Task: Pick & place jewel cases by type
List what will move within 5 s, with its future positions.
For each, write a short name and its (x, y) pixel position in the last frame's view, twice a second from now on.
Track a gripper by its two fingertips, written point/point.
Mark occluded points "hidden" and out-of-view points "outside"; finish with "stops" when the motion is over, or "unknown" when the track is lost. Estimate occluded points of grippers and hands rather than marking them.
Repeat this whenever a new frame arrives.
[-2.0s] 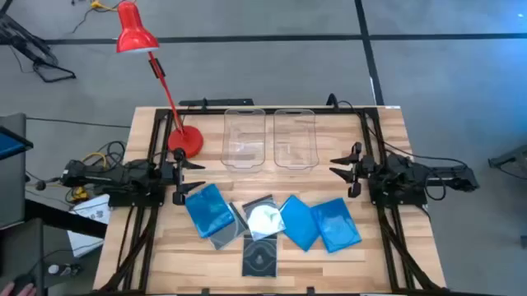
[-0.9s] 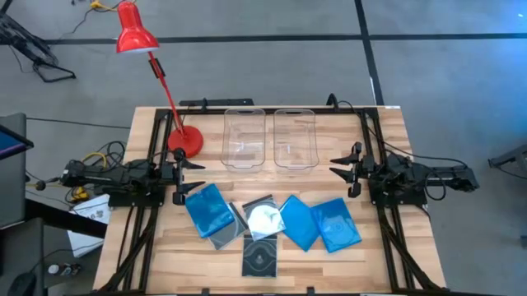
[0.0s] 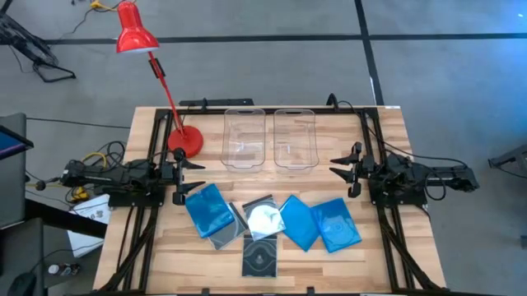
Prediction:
robot's left gripper: (206, 169)/(205, 182) (206, 169)/(205, 182) (206, 169)/(206, 182) (204, 169)/(203, 181) (203, 162)/(202, 172) (207, 172)/(205, 182) (211, 180)/(209, 192) (216, 190)/(215, 201) (234, 203)/(232, 216) (258, 216)/(256, 229) (274, 211)/(271, 224)
robot's right gripper: (329, 168)/(330, 162) (329, 168)/(330, 162) (329, 168)/(330, 162) (331, 165)/(330, 161) (332, 169)/(331, 165) (327, 173)/(326, 168) (329, 180)/(328, 174) (318, 201)/(316, 195) (299, 214)/(298, 208) (303, 221)/(303, 214) (337, 219)/(338, 214)

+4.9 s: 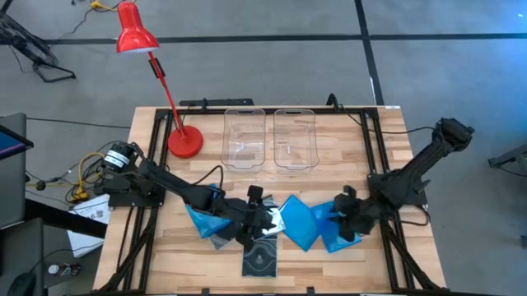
blue plastic disc case: (335, 224) (335, 224) (335, 224) (332, 223) (324, 219) (316, 215) (311, 212) stops
robot's left gripper: (273, 212)/(270, 225) (276, 208)/(274, 221) (277, 207)/(275, 220) (275, 207)/(273, 220) (277, 208)/(275, 221) (277, 203)/(275, 215) (279, 203)/(277, 216) (281, 207)/(278, 220) stops
robot's right gripper: (329, 219)/(330, 214) (357, 219)/(358, 214) (358, 227)/(359, 221) (351, 225)/(352, 220) (337, 218)/(338, 212) (339, 210)/(340, 205) (336, 199)/(339, 195) (327, 197)/(330, 194) (323, 199)/(330, 193) (319, 202)/(326, 196) (315, 200)/(322, 194)

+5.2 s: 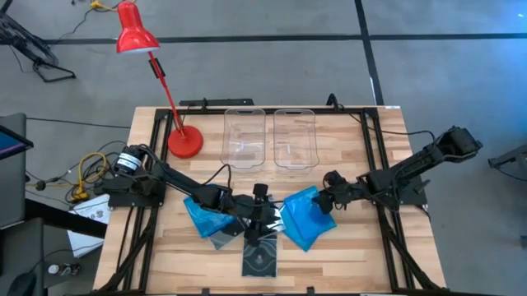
blue plastic disc case: (310, 213) (310, 213) (309, 213) (307, 215) (306, 218) (306, 217) (307, 212) (310, 207) (313, 199) (316, 173) (317, 149)
robot's left gripper: (279, 209)/(277, 222) (284, 210)/(283, 223) (291, 216)/(291, 229) (286, 213)/(287, 225) (286, 213)/(286, 225) (286, 213)/(287, 225) (287, 213)/(287, 225) (290, 215)/(290, 227) (292, 216)/(291, 229) (286, 211)/(285, 224) (259, 187)/(261, 199)
robot's right gripper: (312, 200)/(318, 194) (313, 202)/(319, 196) (314, 206)/(319, 199) (313, 210)/(317, 203) (314, 218)/(316, 212) (315, 216)/(316, 213) (320, 211)/(320, 210) (324, 210)/(324, 209) (326, 205)/(326, 204) (326, 189)/(326, 188) (328, 154)/(328, 153)

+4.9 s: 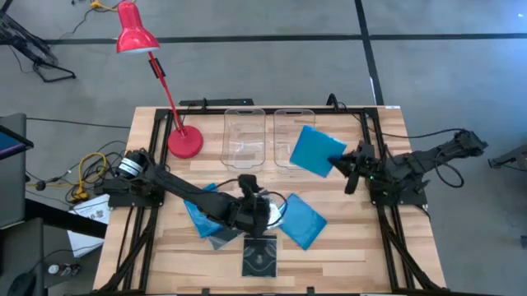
blue plastic disc case: (318, 151) (314, 135) (305, 130) (298, 135) (293, 139) (298, 141) (301, 143) stops
robot's left gripper: (263, 188)/(265, 201) (241, 184)/(245, 195) (226, 182)/(232, 193) (219, 178)/(226, 189) stops
robot's right gripper: (328, 157)/(328, 157) (323, 141)/(323, 140) (313, 132)/(314, 132) (305, 134)/(305, 134) (299, 137)/(300, 137) (301, 138)/(303, 138) (304, 140)/(306, 139) (306, 144)/(309, 143) (304, 139)/(308, 137) (307, 141)/(312, 140) (303, 139)/(307, 138)

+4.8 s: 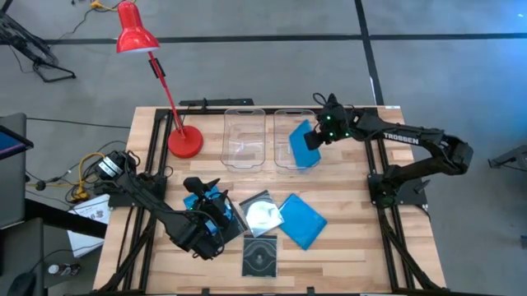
blue plastic disc case: (305, 145) (302, 145) (300, 145) (298, 145) (295, 144) (292, 144) (291, 146) stops
robot's left gripper: (219, 178)/(226, 189) (219, 178)/(226, 189) (219, 178)/(226, 189) (219, 178)/(226, 189) (219, 178)/(226, 189) (218, 180)/(225, 191) (218, 180)/(225, 191) (218, 180)/(225, 191) (219, 181)/(226, 191) (217, 186)/(223, 197) (225, 203)/(230, 215)
robot's right gripper: (306, 141)/(310, 139) (302, 141)/(305, 140) (297, 138)/(298, 137) (297, 134)/(299, 133) (292, 133)/(294, 133) (287, 142)/(292, 141) (289, 141)/(298, 139) (291, 136)/(300, 133) (290, 143)/(297, 135) (291, 172)/(294, 160) (287, 210)/(287, 197)

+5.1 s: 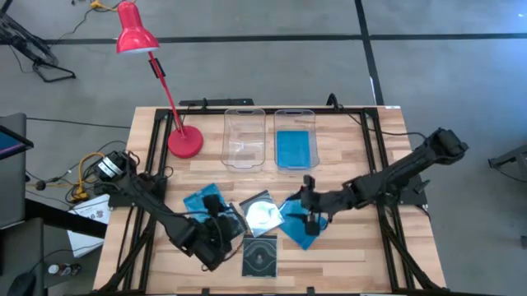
blue plastic disc case: (209, 210) (209, 210) (209, 210) (209, 210) (209, 210) (209, 210) (209, 210) (212, 213) (220, 220) (228, 226) (231, 229)
robot's left gripper: (233, 207)/(236, 219) (237, 205)/(238, 218) (203, 208)/(206, 220) (190, 201)/(196, 212) (184, 184)/(192, 193) (187, 182)/(195, 190) (185, 180)/(193, 188) (188, 182)/(195, 191) (195, 188)/(202, 197) (213, 194)/(219, 204) (220, 195)/(225, 205)
robot's right gripper: (287, 215)/(286, 202) (283, 230)/(283, 218) (279, 230)/(278, 218) (270, 227)/(268, 215) (271, 229)/(269, 217) (271, 228)/(269, 216) (271, 228)/(269, 215) (271, 228)/(270, 216) (273, 228)/(271, 216) (272, 229)/(271, 217) (269, 225)/(269, 214)

